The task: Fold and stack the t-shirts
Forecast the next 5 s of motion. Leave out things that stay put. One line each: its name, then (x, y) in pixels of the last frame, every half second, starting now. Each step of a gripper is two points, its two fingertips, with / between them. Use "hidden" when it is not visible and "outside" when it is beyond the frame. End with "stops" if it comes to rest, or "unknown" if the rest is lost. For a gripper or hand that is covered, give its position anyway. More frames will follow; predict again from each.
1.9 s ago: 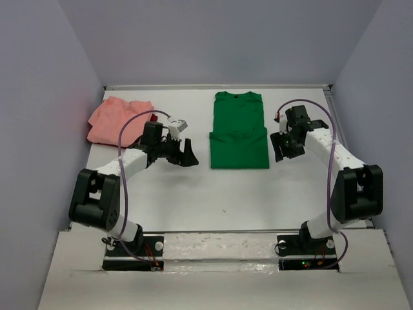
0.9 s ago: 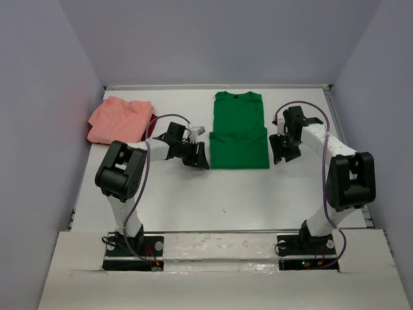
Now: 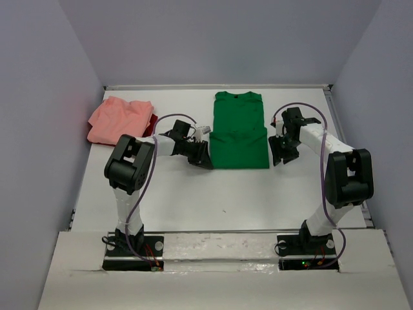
robot's right gripper: (274, 165)/(283, 163) (271, 166)/(279, 165) (270, 170)/(277, 169) (264, 169)/(269, 170) (264, 169)/(269, 170) (268, 169)/(269, 169) (267, 169)/(268, 169) (266, 167)/(271, 167) (266, 166)/(269, 166) (268, 167)/(268, 167) (270, 168)/(270, 168)

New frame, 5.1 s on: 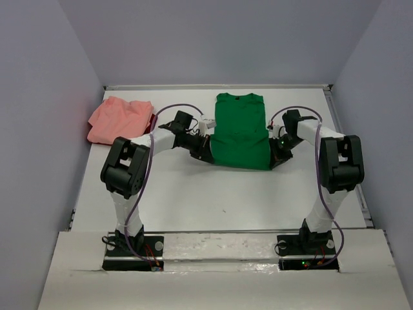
green t-shirt: (241, 132) (241, 134) (242, 136) (241, 138) (240, 141) stops
robot's left gripper: (214, 162)/(214, 162) (215, 163)/(215, 163) (214, 163)/(214, 163) (214, 162)/(214, 162) (213, 162)/(216, 165) (210, 166)/(213, 168) (211, 170)/(213, 173) (208, 174)/(210, 178) (210, 175)/(211, 179) (212, 180)/(212, 185) (215, 181)/(216, 185)
robot's right gripper: (271, 168)/(271, 168) (273, 167)/(273, 167) (275, 168)/(275, 168) (275, 168)/(275, 167) (274, 173)/(282, 171) (275, 169)/(279, 168) (277, 171)/(284, 169) (280, 170)/(288, 167) stops

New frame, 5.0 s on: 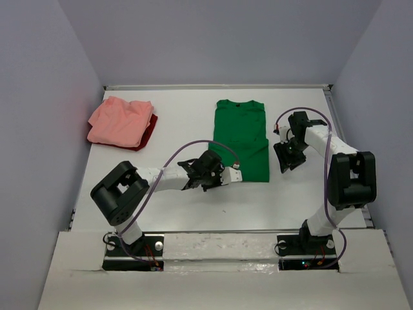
robot's left gripper: (216, 180)/(216, 184) (216, 181)/(216, 181) (216, 176)/(216, 176) (215, 176)/(216, 181) (213, 178)/(213, 183) (215, 179)/(215, 179) (214, 179)/(214, 179) (214, 176)/(214, 176) stops
robot's right gripper: (281, 172)/(290, 169) (281, 173)/(288, 170) (280, 174)/(287, 171) (280, 173)/(288, 171) (281, 174)/(288, 172) (279, 176)/(286, 174) (267, 183)/(273, 181) (263, 183)/(269, 182) (266, 182)/(267, 182) (267, 181)/(267, 181) (269, 170)/(269, 170)

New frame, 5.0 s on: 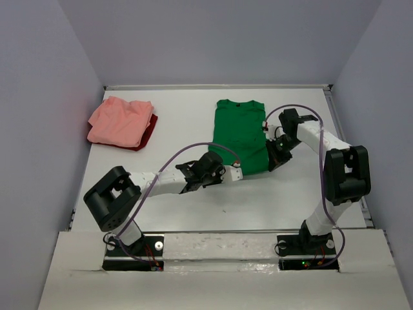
green t-shirt: (239, 139) (240, 137) (241, 132) (241, 127) (240, 125) (239, 123) (240, 122) stops
robot's left gripper: (213, 174)/(213, 174) (217, 163)/(217, 163) (218, 149)/(218, 149) (214, 133)/(214, 133) (214, 122)/(214, 122) (213, 112)/(213, 112) (214, 106)/(214, 106) (215, 105)/(215, 105) (217, 105)/(217, 105) (217, 104)/(217, 104) (208, 90)/(216, 103)
robot's right gripper: (269, 170)/(269, 170) (271, 169)/(271, 169) (272, 154)/(272, 154) (271, 136)/(271, 136) (270, 125)/(270, 125) (268, 116)/(268, 116) (269, 114)/(269, 114) (269, 108)/(269, 108) (267, 105)/(267, 105) (266, 110)/(266, 110) (260, 110)/(277, 102)

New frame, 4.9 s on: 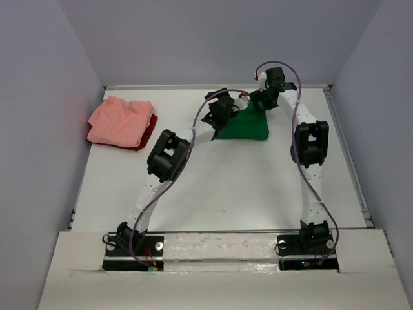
robot's left gripper: (210, 93)/(218, 107) (178, 67)/(196, 80) (145, 135)/(163, 146) (131, 134)/(152, 143) (132, 135)/(152, 144) (132, 131)/(152, 140) (133, 132)/(153, 141) (134, 132)/(154, 141) (134, 130)/(154, 140) (132, 131)/(152, 140) (126, 130)/(148, 136)
robot's right gripper: (260, 112)/(276, 104) (264, 97)/(283, 85) (260, 126)/(260, 126) (245, 118)/(245, 118) (237, 119)/(237, 119) (251, 101)/(251, 101) (268, 111)/(268, 111) (268, 123)/(268, 123) (269, 97)/(273, 88) (234, 107)/(242, 97) (219, 142)/(226, 132)

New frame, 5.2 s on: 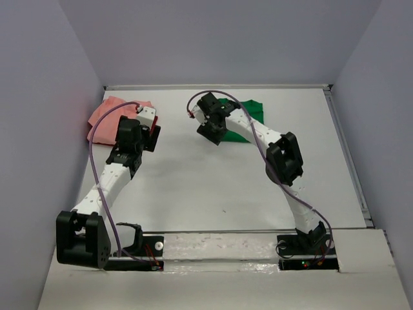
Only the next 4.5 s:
green t-shirt: (236, 121) (236, 121) (236, 121) (237, 120) (241, 121) (244, 125) (243, 126) (235, 131) stops
robot's left gripper: (126, 131)/(148, 137) (127, 133)/(148, 138) (127, 133)/(149, 139) (129, 134)/(150, 139) (141, 137)/(161, 143) (174, 144)/(186, 143) (187, 134)/(195, 126) (201, 140)/(207, 129) (205, 137)/(211, 125) (206, 142)/(213, 131)
robot's right gripper: (217, 142)/(224, 132) (211, 141)/(217, 129) (210, 141)/(215, 129) (212, 137)/(214, 133) (222, 138)/(222, 138) (224, 143)/(224, 143) (223, 146)/(223, 146) (212, 141)/(212, 141) (210, 143)/(210, 143) (212, 140)/(212, 140)

